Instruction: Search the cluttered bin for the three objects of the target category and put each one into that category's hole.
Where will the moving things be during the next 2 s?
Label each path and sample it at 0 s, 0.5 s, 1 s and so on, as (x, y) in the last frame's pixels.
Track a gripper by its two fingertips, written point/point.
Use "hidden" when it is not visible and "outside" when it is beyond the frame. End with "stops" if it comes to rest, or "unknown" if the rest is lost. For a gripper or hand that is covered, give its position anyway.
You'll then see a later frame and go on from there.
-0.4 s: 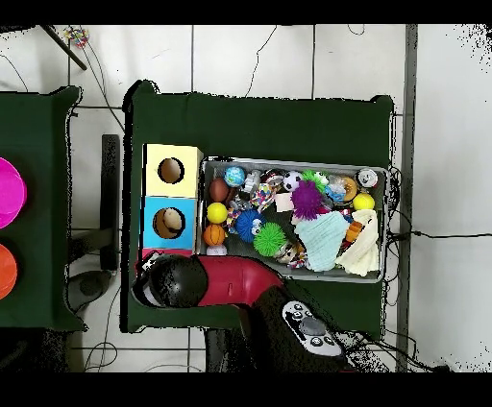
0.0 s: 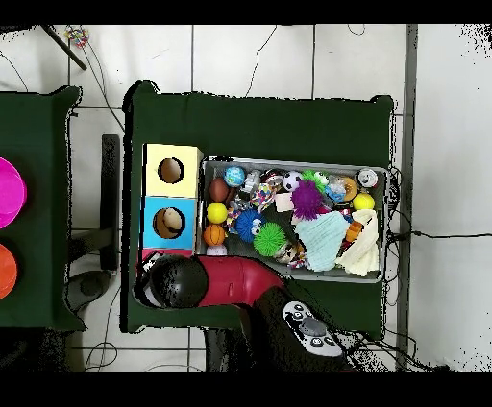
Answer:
gripper: (151, 279)/(151, 279) (158, 271)/(158, 271) (165, 270)/(165, 270) (173, 274)/(173, 274) (171, 270)/(182, 279)

